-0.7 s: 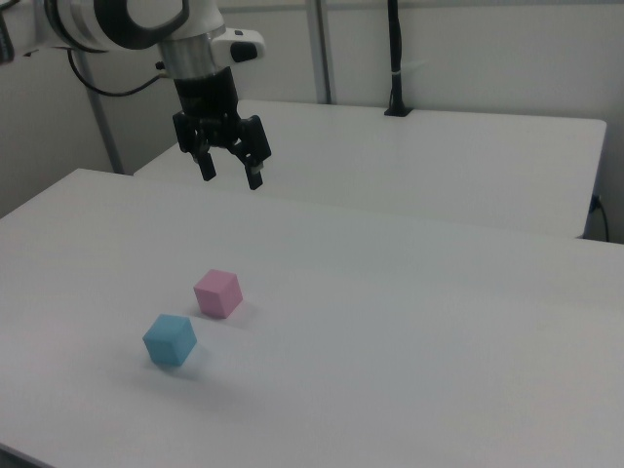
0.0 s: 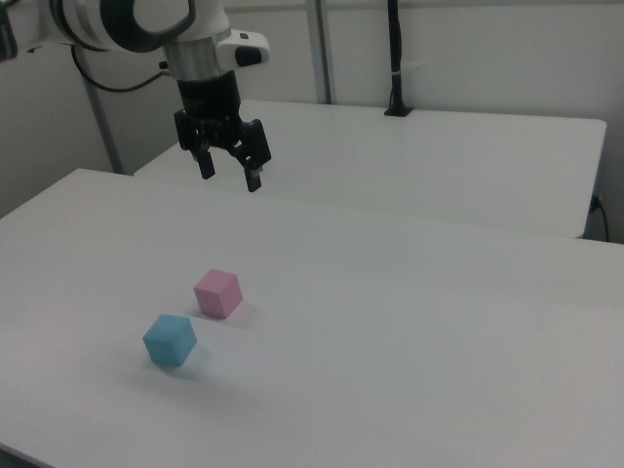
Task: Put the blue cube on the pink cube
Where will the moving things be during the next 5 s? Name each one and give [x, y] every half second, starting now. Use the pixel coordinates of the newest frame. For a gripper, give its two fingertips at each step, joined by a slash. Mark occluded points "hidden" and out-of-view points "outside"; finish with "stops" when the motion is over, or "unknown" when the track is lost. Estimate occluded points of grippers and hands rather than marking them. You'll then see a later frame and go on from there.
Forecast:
blue cube: [170, 340] [170, 340] [170, 340] [170, 340] [170, 340] [170, 340] [170, 340] [181, 315] [199, 277] [209, 258] [210, 263]
gripper: [255, 189]/[212, 178] [247, 188]/[205, 179] [245, 221]/[200, 217] [218, 273]/[171, 270] [194, 299]/[151, 294] [185, 321]/[143, 316] [191, 333]/[150, 328] [185, 325]/[160, 322] [219, 259]/[196, 254] [221, 262]/[200, 256] [224, 270]/[204, 265]

